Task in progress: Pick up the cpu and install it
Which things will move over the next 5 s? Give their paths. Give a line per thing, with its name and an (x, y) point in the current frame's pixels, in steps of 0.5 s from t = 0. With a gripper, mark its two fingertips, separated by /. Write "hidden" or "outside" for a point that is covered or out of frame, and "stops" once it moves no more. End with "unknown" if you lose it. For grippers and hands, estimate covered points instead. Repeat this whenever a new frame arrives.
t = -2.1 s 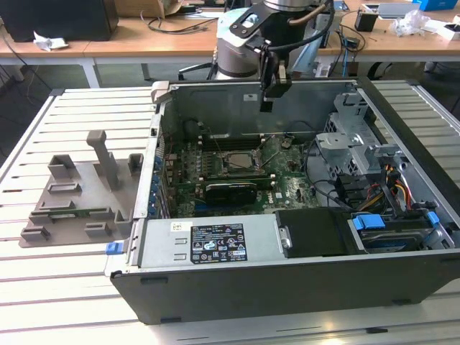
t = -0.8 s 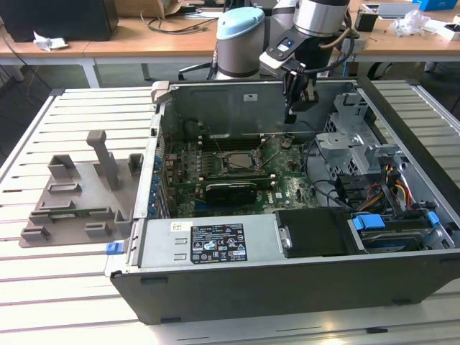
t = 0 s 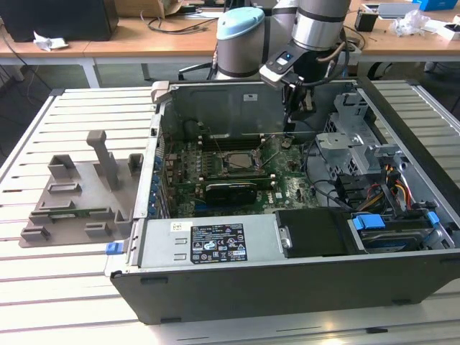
metal CPU socket cover: (268, 150) (268, 150) (267, 150) (265, 149) (263, 149) (261, 148) (258, 148) (250, 152) (240, 160) stops
gripper: (291, 131)/(291, 131) (290, 135)/(290, 135) (290, 142)/(290, 142) (285, 144)/(285, 144) (280, 145)/(280, 144) (275, 145)/(275, 145) (271, 145)/(271, 145) (266, 145)/(266, 145) (262, 145)/(262, 145) (255, 146)/(255, 145) (249, 146)/(249, 146)

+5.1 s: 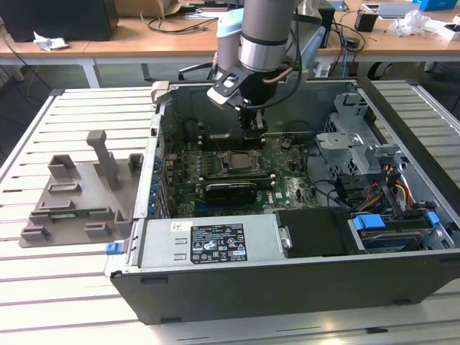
gripper: (248, 146)/(248, 146) (241, 150)/(241, 150) (237, 154)/(237, 154) (234, 158)/(234, 158) (233, 159)/(232, 159) (234, 159)/(234, 159) (235, 150)/(235, 150) (236, 140)/(236, 140) stops

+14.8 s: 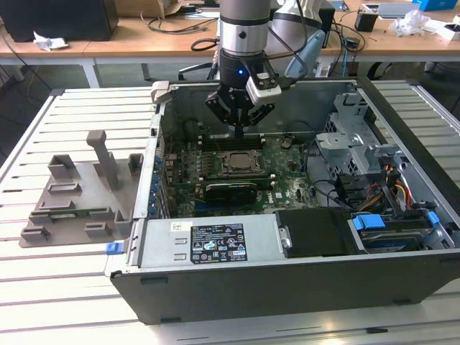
gripper: (242, 141)/(242, 141) (243, 141)/(242, 141) (243, 141)/(243, 141) (243, 141)/(243, 141) (243, 141)/(243, 141) (244, 141)/(244, 141) (244, 139)/(243, 139) (244, 137)/(244, 137) (244, 131)/(244, 131) stops

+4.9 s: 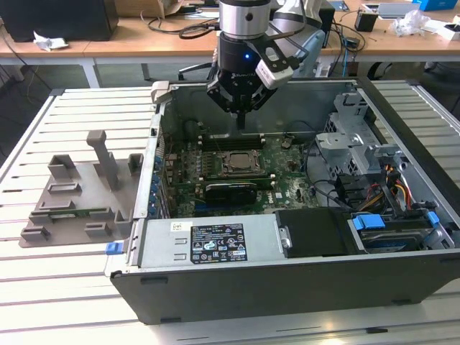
gripper: (244, 128)/(244, 128) (242, 128)/(242, 128) (235, 128)/(234, 128) (229, 129)/(229, 129) (222, 129)/(222, 129) (218, 129)/(218, 129) (214, 129)/(214, 129) (210, 129)/(210, 129) (208, 129)/(207, 129) stops

